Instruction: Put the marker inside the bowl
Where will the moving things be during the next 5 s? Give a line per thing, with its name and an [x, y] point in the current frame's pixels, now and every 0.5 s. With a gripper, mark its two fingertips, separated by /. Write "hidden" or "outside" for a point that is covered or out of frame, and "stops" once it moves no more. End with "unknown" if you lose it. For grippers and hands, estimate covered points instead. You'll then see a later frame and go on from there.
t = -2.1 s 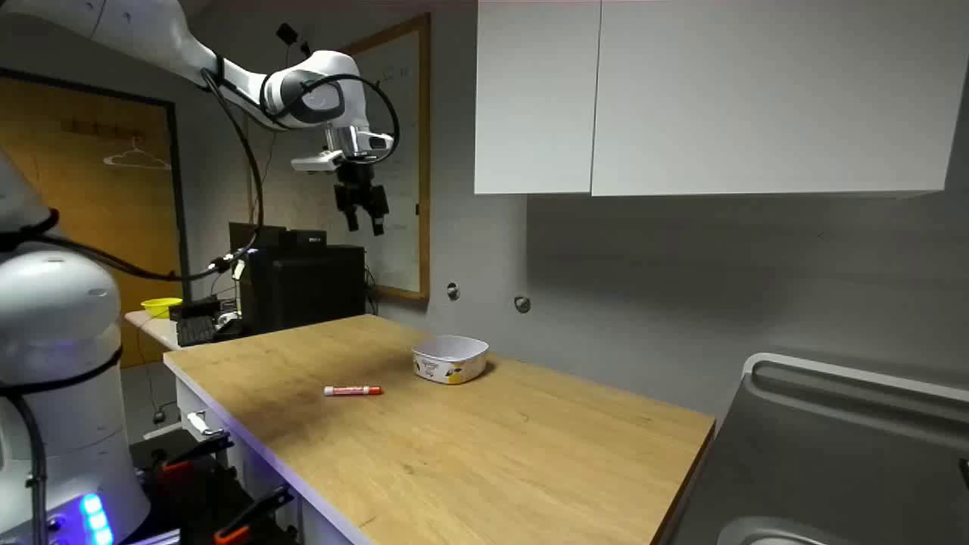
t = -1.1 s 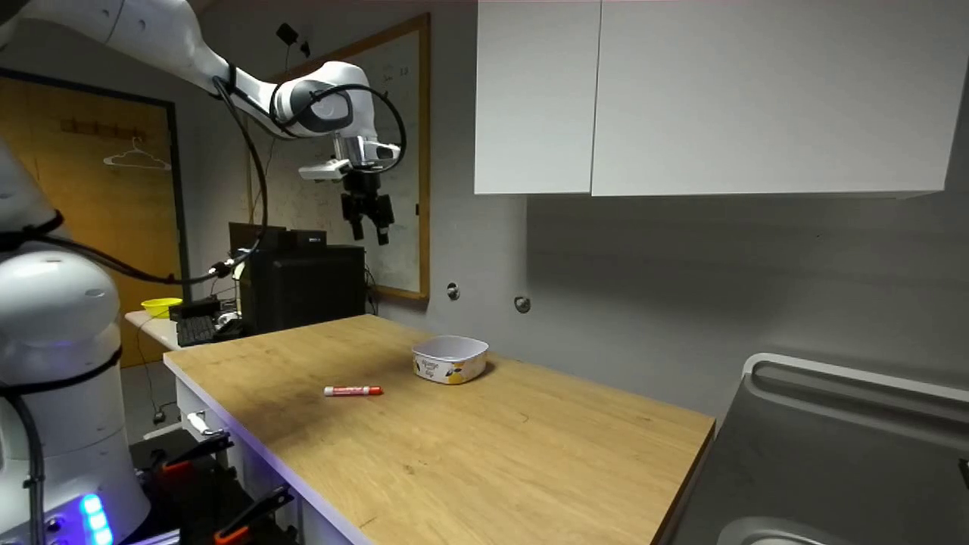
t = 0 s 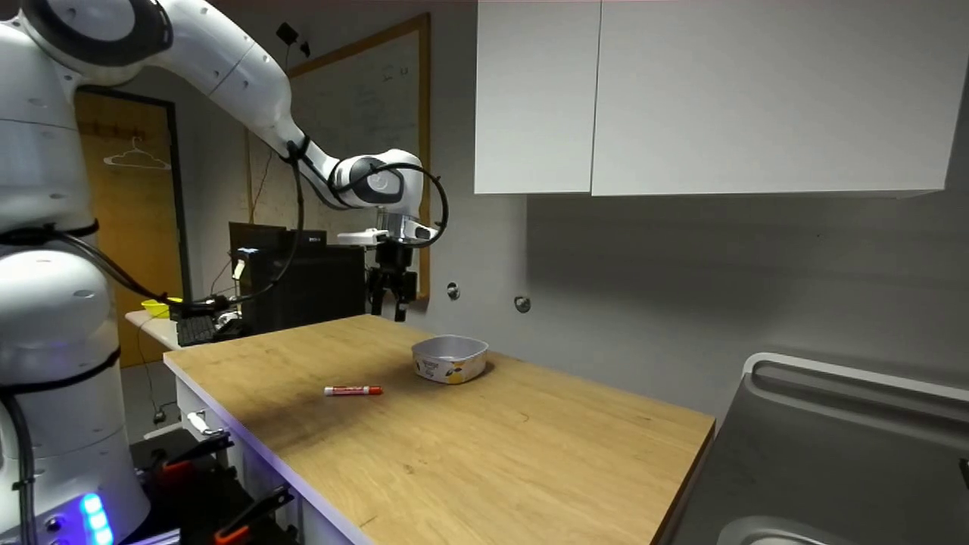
gripper: [400, 320]/[377, 314] [401, 333]/[378, 326] [398, 354]/[376, 345] [388, 372]/[370, 358] [367, 405]/[362, 383] [347, 404]/[353, 381] [323, 396]/[339, 377] [335, 384]/[353, 369] [346, 384]/[359, 371] [346, 395]/[356, 385] [353, 391]/[356, 388]

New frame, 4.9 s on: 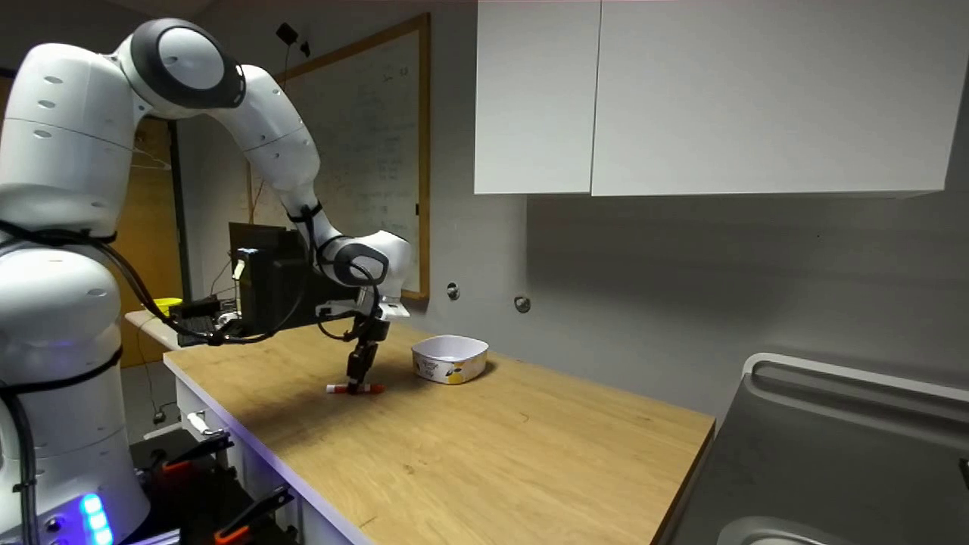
red marker: [354, 389] [356, 388] [352, 374] [349, 339] [368, 315] [393, 295] [424, 293] [440, 312] [447, 334] [449, 343] [451, 342]
gripper: [352, 392]/[356, 387] [353, 390]/[356, 388] [351, 381]/[354, 379] [346, 343]/[348, 340] [363, 303]/[363, 302] [393, 292]/[392, 292] [427, 292]/[425, 292] [443, 312]/[440, 312] [448, 337]/[444, 336] [453, 345]/[447, 345] [461, 341]/[446, 339]

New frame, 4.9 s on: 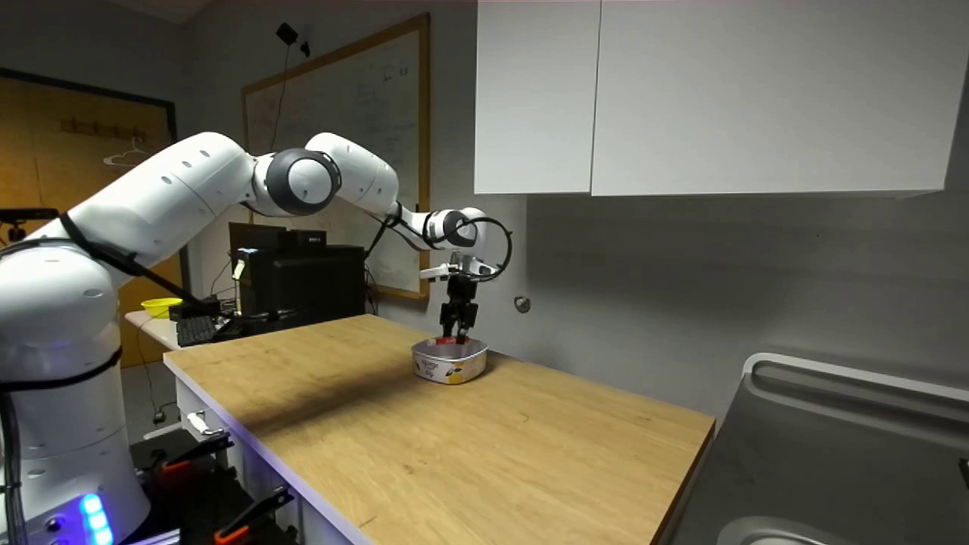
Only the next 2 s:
gripper: [460, 342]/[447, 341] [464, 340]/[443, 337] [463, 348]/[437, 342] [468, 367]/[442, 361] [470, 353]/[444, 348]

